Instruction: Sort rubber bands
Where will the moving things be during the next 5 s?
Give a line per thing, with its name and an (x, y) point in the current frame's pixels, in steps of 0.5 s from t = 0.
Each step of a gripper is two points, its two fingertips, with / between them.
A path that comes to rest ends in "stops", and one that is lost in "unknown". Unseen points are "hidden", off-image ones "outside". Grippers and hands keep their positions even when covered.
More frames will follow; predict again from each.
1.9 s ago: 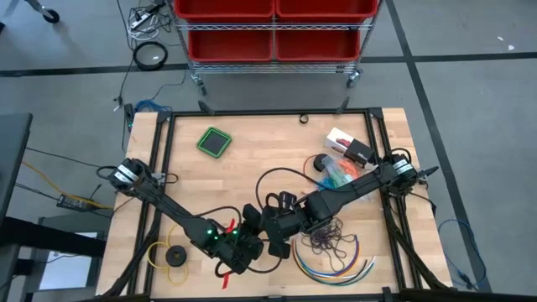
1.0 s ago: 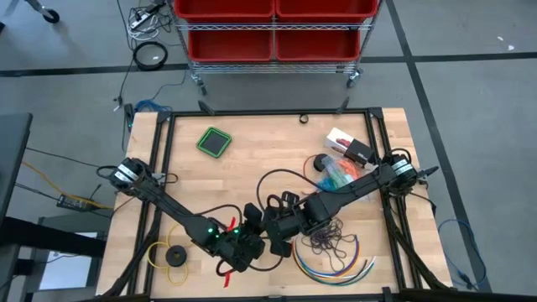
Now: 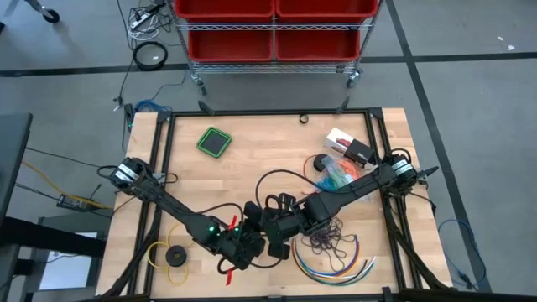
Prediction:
clear plastic bag: (267, 236) (267, 235) (268, 234) (268, 230) (268, 229) (268, 228) stops
robot's right gripper: (269, 231)/(270, 225) (272, 228)/(273, 222) (273, 229)/(274, 223) (274, 232)/(275, 226) (277, 232)/(278, 226) (279, 233)/(280, 227) (283, 234)/(284, 228) (284, 236)/(285, 227) (281, 234)/(282, 225) (280, 230)/(281, 224) (279, 227)/(279, 227)

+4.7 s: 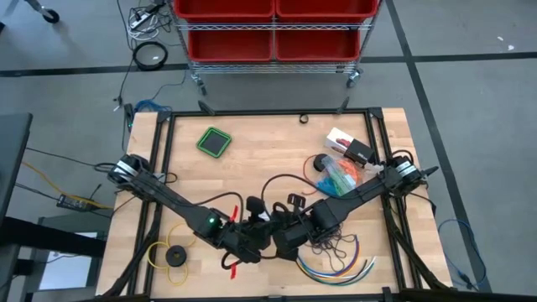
clear plastic bag: (268, 222) (268, 224) (268, 226) (268, 228) (268, 230) (268, 232) (268, 234) (268, 237) (269, 241) stops
robot's left gripper: (276, 220)/(276, 220) (273, 219)/(273, 220) (269, 215)/(268, 223) (274, 225)/(272, 233) (272, 228)/(271, 230) (271, 229)/(271, 229) (270, 234)/(270, 234) (268, 237)/(268, 237) (269, 237)/(269, 237) (271, 238)/(271, 238) (273, 241)/(273, 241)
robot's right gripper: (278, 228)/(279, 225) (280, 227)/(280, 227) (285, 224)/(285, 224) (277, 230)/(277, 230) (274, 231)/(274, 231) (274, 230)/(274, 230) (277, 225)/(277, 225) (275, 227)/(275, 227) (275, 239)/(275, 234) (272, 242)/(272, 238) (272, 240)/(272, 240)

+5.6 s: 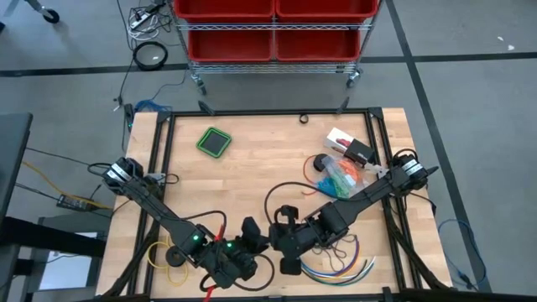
robot's left gripper: (271, 239)/(269, 245) (275, 240)/(272, 246) (274, 245)/(274, 245) (273, 251)/(273, 251) (272, 254)/(271, 254) (272, 258)/(272, 258) (273, 261)/(273, 261) (274, 260)/(274, 260) (271, 263)/(271, 263) (264, 256)/(263, 257) (265, 247)/(262, 257)
robot's right gripper: (272, 243)/(272, 243) (270, 245)/(270, 245) (270, 242)/(270, 242) (272, 231)/(272, 231) (275, 224)/(275, 224) (269, 234)/(269, 232) (269, 241)/(269, 236) (267, 250)/(267, 245) (267, 233)/(267, 233) (269, 220)/(269, 220) (272, 229)/(272, 229)

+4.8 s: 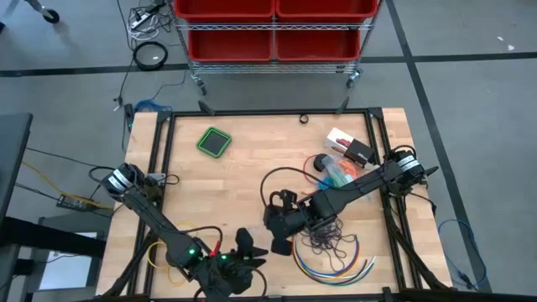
clear plastic bag: (259, 239) (262, 240) (264, 240) (266, 239) (268, 233) (267, 229) (267, 228) (268, 226) (269, 223) (275, 213) (280, 206)
robot's left gripper: (268, 253)/(266, 260) (261, 234)/(260, 246) (268, 217)/(268, 232) (264, 223)/(264, 238) (267, 224)/(267, 238) (261, 218)/(262, 227) (266, 217)/(266, 217) (256, 203)/(256, 204) (260, 202)/(260, 202) (261, 211)/(261, 211) (265, 201)/(265, 201)
robot's right gripper: (270, 223)/(270, 223) (276, 232)/(276, 232) (276, 231)/(276, 231) (278, 229)/(278, 229) (278, 228)/(278, 228) (276, 227)/(276, 227) (273, 228)/(273, 227) (275, 222)/(277, 215) (280, 222)/(282, 215) (294, 233)/(297, 227) (301, 249)/(303, 243)

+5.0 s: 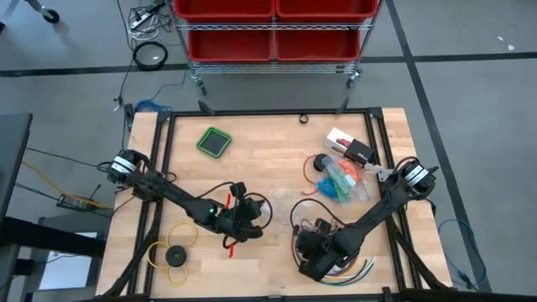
clear plastic bag: (280, 206) (281, 202) (283, 197) (287, 196) (289, 205) (281, 216) (273, 227) (265, 237) (265, 242) (262, 241) (255, 246)
thin brown rubber band: (311, 230) (310, 230) (310, 230) hidden hidden hidden (268, 236) (266, 239) (269, 242) (267, 242) (256, 251)
robot's left gripper: (265, 201)/(265, 201) (265, 201)/(265, 201) (266, 189)/(266, 189) (267, 191)/(267, 192) (268, 199)/(268, 199) (271, 217)/(271, 217) (262, 217)/(262, 217) (247, 222)/(247, 222) (247, 228)/(247, 228) (256, 229)/(256, 229) (250, 228)/(250, 228)
robot's right gripper: (301, 249)/(303, 243) (306, 243)/(308, 239) (300, 246)/(300, 246) (278, 239)/(278, 239) (270, 228)/(270, 228) (270, 225)/(270, 225) (275, 236)/(275, 236) (276, 236)/(276, 236) (270, 241)/(270, 241) (266, 246)/(266, 246) (269, 254)/(268, 249)

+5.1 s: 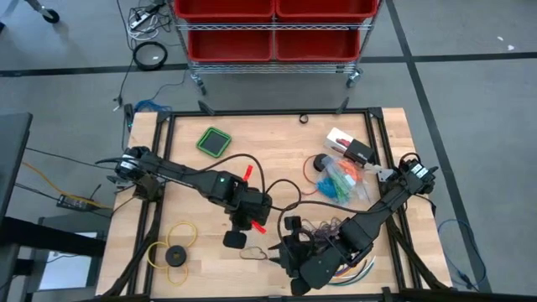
clear plastic bag: (253, 247) (245, 245) (247, 246) (249, 248) (249, 248) (249, 248) (253, 249) (258, 251) (260, 254) stops
thin brown rubber band: (253, 253) (246, 250) (248, 250) (250, 250) (251, 250) (252, 250) (255, 251) (261, 253) (264, 256) stops
robot's left gripper: (250, 228)/(250, 228) (234, 227)/(234, 227) (235, 227)/(235, 227) (237, 228)/(237, 228) (238, 227)/(238, 227) (238, 227)/(238, 227) (245, 229)/(245, 229) (244, 232)/(244, 232) (249, 238)/(249, 238) stops
robot's right gripper: (270, 257)/(269, 250) (304, 255)/(305, 245) (316, 262)/(318, 254) (317, 253)/(318, 249) (296, 260)/(296, 260) (263, 264)/(263, 264) (254, 255)/(254, 255) (252, 251)/(252, 251) (256, 249)/(256, 249) (264, 256)/(263, 251) (293, 258)/(293, 251)

